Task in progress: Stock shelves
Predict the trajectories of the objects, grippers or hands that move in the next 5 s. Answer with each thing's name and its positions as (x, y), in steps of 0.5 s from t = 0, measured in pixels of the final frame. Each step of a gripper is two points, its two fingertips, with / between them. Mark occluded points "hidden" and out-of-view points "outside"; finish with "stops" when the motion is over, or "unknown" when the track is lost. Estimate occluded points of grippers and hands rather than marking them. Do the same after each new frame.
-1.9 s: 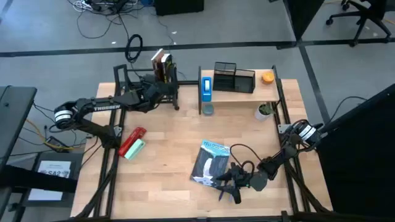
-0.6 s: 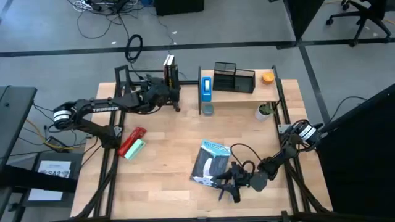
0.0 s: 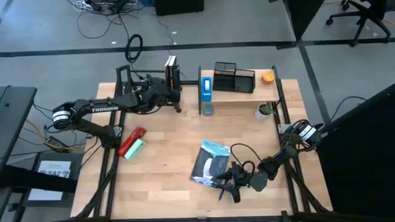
blue Yellowstone book: (210, 163) (210, 163) (210, 163) (210, 163) (210, 163) (210, 163) (214, 164) (218, 167) stops
left gripper: (170, 89)/(173, 91) (170, 90)/(174, 92) (173, 92)/(177, 94) (172, 93)/(181, 104) (187, 129)/(190, 140) (198, 155)/(195, 165) (202, 158)/(199, 167) (207, 159)/(203, 169) (208, 159)/(205, 170) (208, 160)/(205, 169) (208, 162)/(206, 167)
right gripper: (215, 178)/(215, 187) (215, 178)/(215, 187) (215, 178)/(215, 186) (215, 178)/(215, 187) (226, 168)/(225, 176) (230, 165)/(228, 172) (228, 167)/(226, 175) (230, 169)/(228, 176) (232, 170)/(230, 178) stops

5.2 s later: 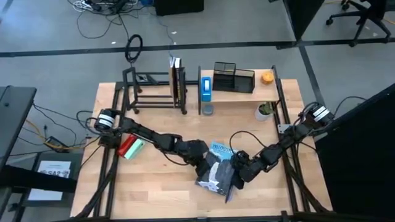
blue Yellowstone book: (218, 168) (217, 128) (179, 80) (158, 61) (165, 72) (168, 77) (169, 80) (170, 77) (172, 78) (174, 81) (176, 83)
left gripper: (208, 163)/(207, 166) (209, 129)/(209, 132) (174, 86)/(176, 88) (157, 66)/(160, 68) (166, 76)/(169, 77) (168, 79)/(171, 80) (168, 81)/(172, 82) (168, 87)/(173, 89) (171, 91)/(175, 94) (173, 95)/(177, 98) (177, 97)/(181, 101)
right gripper: (233, 171)/(232, 179) (231, 151)/(234, 162) (224, 158)/(226, 164) (220, 162)/(222, 165) stops

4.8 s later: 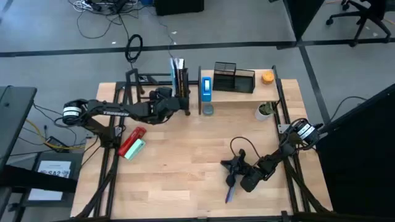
dark blue pen: (230, 189) (230, 189) (230, 189) (230, 189) (230, 189) (229, 189) (227, 190) (225, 188) (221, 182) stops
light purple pen: (233, 188) (233, 188) (233, 188) (233, 188) (233, 188) (232, 190) (230, 193) (227, 191) (221, 186) (222, 186) (227, 179)
left gripper: (175, 97)/(178, 100) (180, 95)/(185, 101) (183, 100)/(189, 108) (189, 128)/(194, 137) (199, 152)/(204, 161) (204, 157)/(208, 166) (206, 157)/(210, 166) stops
right gripper: (220, 162)/(222, 165) (220, 162)/(222, 165) (220, 162)/(222, 165) (220, 162)/(221, 164) (236, 171)/(239, 178) (235, 176)/(240, 184) (231, 179)/(236, 186) (230, 180)/(233, 187) (232, 181)/(233, 185) (234, 184)/(234, 187) (238, 179)/(238, 182)

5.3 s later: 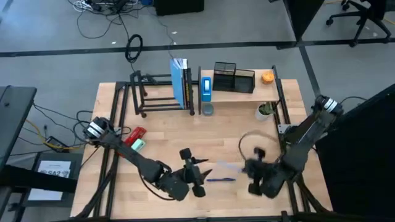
light purple pen: (233, 167) (236, 101) (234, 70) (232, 69) (232, 90) (230, 114) (226, 117) (225, 116) (224, 114) (225, 113) (228, 110)
left gripper: (209, 160)/(212, 169) (206, 161)/(210, 170) (213, 166)/(217, 177) (212, 160)/(216, 170) (212, 132)/(217, 143) (218, 109)/(222, 121) (219, 113)/(221, 120) (218, 117)/(220, 119) (218, 115)/(220, 118) (220, 115)/(222, 117) (221, 114)/(224, 118)
right gripper: (242, 169)/(242, 172) (243, 104)/(242, 106) (241, 70)/(240, 73) (243, 70)/(242, 73) (247, 91)/(246, 94) (241, 113)/(240, 116) (236, 115)/(236, 118) (234, 111)/(235, 117) (235, 109)/(235, 117) (229, 108)/(230, 117) (224, 104)/(225, 109)

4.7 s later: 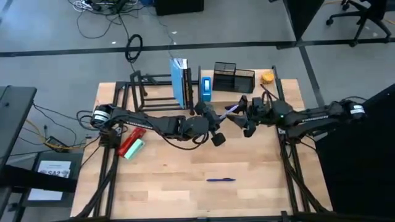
light purple pen: (227, 113) (229, 108) (232, 75) (233, 64) (233, 66) (232, 68) stops
left gripper: (222, 115)/(223, 118) (221, 113)/(225, 119) (217, 115)/(221, 124) (215, 116)/(220, 125) (216, 117)/(221, 126) (216, 118)/(221, 128) (216, 128)/(220, 138) (214, 172)/(215, 183) (213, 173)/(214, 183) (218, 177)/(219, 187) (222, 178)/(223, 183)
right gripper: (225, 108)/(226, 116) (224, 101)/(224, 105) (228, 65)/(228, 68) (226, 52)/(227, 54) (228, 54)/(229, 56) (233, 51)/(231, 55) (235, 60)/(232, 67) (231, 119)/(232, 129) (238, 159)/(239, 168) (236, 178)/(238, 188) (236, 185)/(238, 194)

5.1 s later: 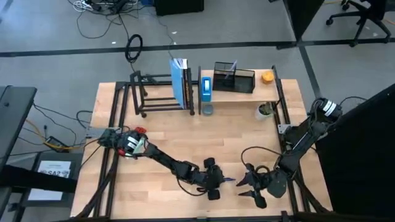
dark blue pen: (221, 180) (228, 167) (232, 160) (233, 162) (233, 162) (251, 123) (241, 98) (229, 64) (227, 67) (226, 75) (227, 74)
left gripper: (222, 178)/(223, 181) (229, 165)/(230, 167) (235, 158)/(236, 160) (236, 159)/(237, 162) (236, 160)/(238, 163) (230, 154)/(235, 163) (228, 148)/(235, 159) (227, 155)/(233, 165) (228, 141)/(234, 151) (231, 141)/(236, 152) (226, 137)/(231, 148)
right gripper: (236, 186)/(238, 195) (239, 173)/(239, 181) (243, 158)/(241, 168) (237, 153)/(236, 164) (235, 157)/(236, 162) (252, 121)/(253, 125) (240, 97)/(240, 99) (226, 57)/(227, 59) (225, 53)/(226, 55) (225, 57)/(227, 60) (232, 60)/(233, 67)

